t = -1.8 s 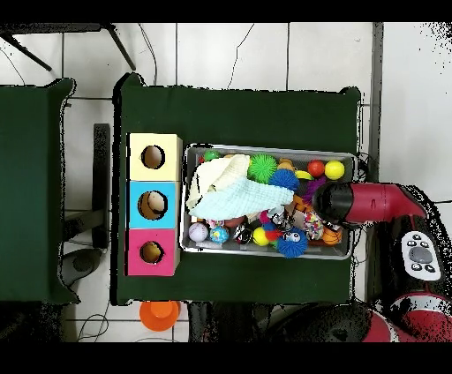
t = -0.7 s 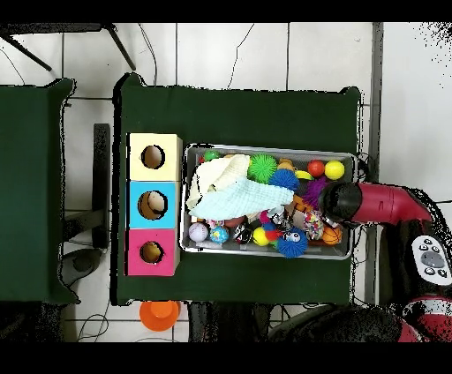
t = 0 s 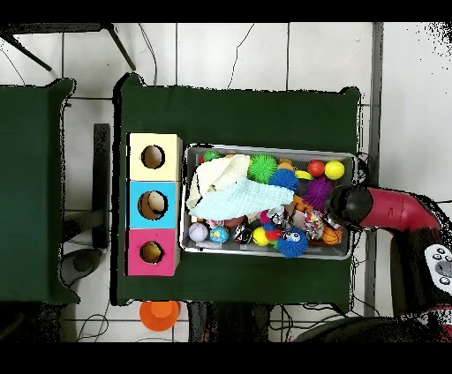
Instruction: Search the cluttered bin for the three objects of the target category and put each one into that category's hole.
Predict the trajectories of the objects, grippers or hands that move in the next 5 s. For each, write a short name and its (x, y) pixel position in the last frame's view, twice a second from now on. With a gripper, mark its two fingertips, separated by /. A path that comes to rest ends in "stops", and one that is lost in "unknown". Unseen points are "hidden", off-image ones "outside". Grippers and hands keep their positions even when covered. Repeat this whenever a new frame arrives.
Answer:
gripper: (336, 216)/(336, 216) (335, 216)/(336, 215) (328, 214)/(328, 213) (325, 214)/(325, 214) (318, 212)/(319, 212) (308, 208)/(309, 207) (296, 193)/(296, 193) (272, 189)/(272, 189) (238, 202)/(238, 201) (200, 206)/(200, 205) (178, 212)/(179, 212)

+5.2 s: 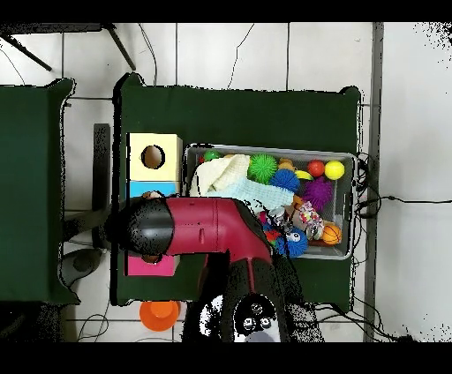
gripper: (173, 215)/(174, 214) (163, 219)/(164, 218) (157, 233)/(157, 233) (156, 247)/(157, 246) (155, 254)/(156, 253) (152, 256)/(153, 256) (150, 258)/(151, 258) (144, 266)/(154, 258) (144, 270)/(156, 260) (152, 271)/(163, 261) (163, 262)/(174, 252)

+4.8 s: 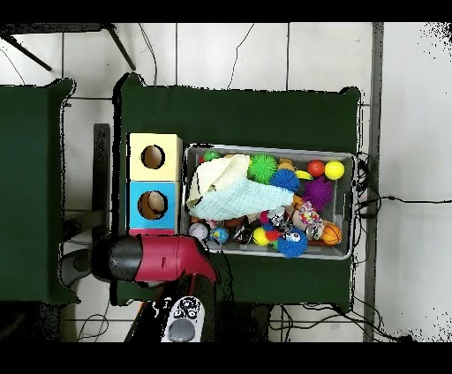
gripper: (162, 264)/(173, 254) (175, 246)/(187, 236) (212, 227)/(226, 220) (265, 208)/(281, 204) (295, 197)/(311, 194) (304, 178)/(320, 174) (305, 163)/(320, 159) (300, 159)/(314, 154) (293, 162)/(307, 156) (291, 167)/(303, 161) (288, 170)/(300, 164)

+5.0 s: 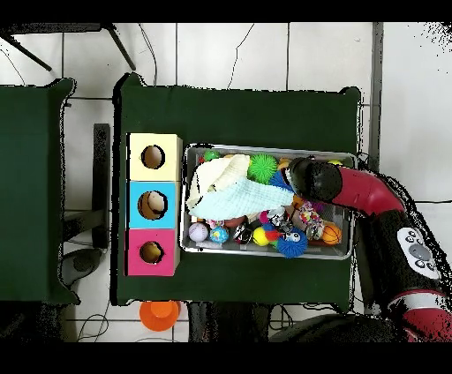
tan plush animal: (286, 171) (286, 171) (286, 171) (285, 171) (285, 171) (284, 171) (285, 171) (285, 170) (281, 167) (276, 166) (269, 167)
blue spiky ball: (285, 181) (284, 182) (284, 182) (283, 183) (282, 184) (282, 185) (283, 185) (283, 185) (280, 184) (274, 183) (266, 186)
gripper: (290, 169)/(302, 163) (287, 170)/(299, 165) (288, 170)/(299, 164) (287, 172)/(298, 167) (281, 173)/(293, 168) (282, 172)/(289, 169) (285, 171)/(286, 171) (283, 171)/(284, 171) (281, 169)/(282, 169) (275, 168)/(276, 167) (269, 170)/(270, 169)

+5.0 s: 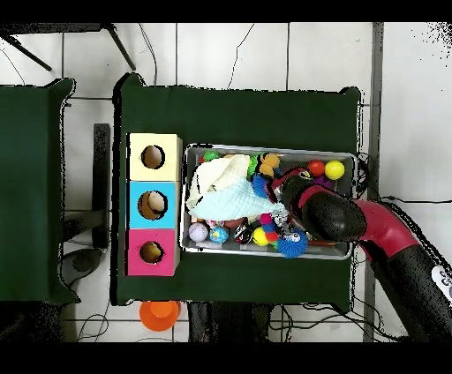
tan plush animal: (269, 167) (258, 169) (245, 173) (217, 194) (201, 215) (208, 212) (218, 204) (240, 188) (256, 181) (242, 164) (243, 163)
blue spiky ball: (266, 186) (253, 188) (243, 193) (222, 212) (215, 232) (222, 228) (229, 222) hidden hidden (265, 176) (293, 180)
gripper: (268, 170)/(269, 170) (255, 173)/(256, 172) (245, 177)/(246, 176) (211, 204)/(212, 203) (201, 225)/(202, 223) (210, 218)/(211, 217) (219, 210)/(220, 209) (247, 193)/(248, 192) (263, 189)/(268, 183) (262, 188)/(271, 176) (255, 185)/(264, 173)

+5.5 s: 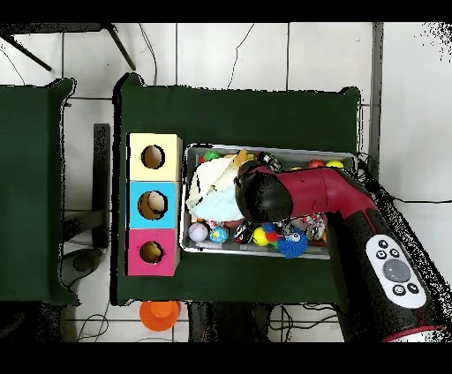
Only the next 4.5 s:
tan plush animal: (243, 163) (243, 163) (243, 163) (243, 163) (243, 163) (242, 163) (242, 163) (241, 163) (230, 168) hidden
gripper: (249, 166)/(259, 155) (247, 160)/(257, 149) (248, 164)/(258, 154) (244, 168)/(254, 158) (241, 166)/(251, 157) (244, 163)/(245, 162) (244, 163)/(245, 162) (245, 164)/(246, 163) (232, 172)/(233, 171) (209, 199)/(210, 197)

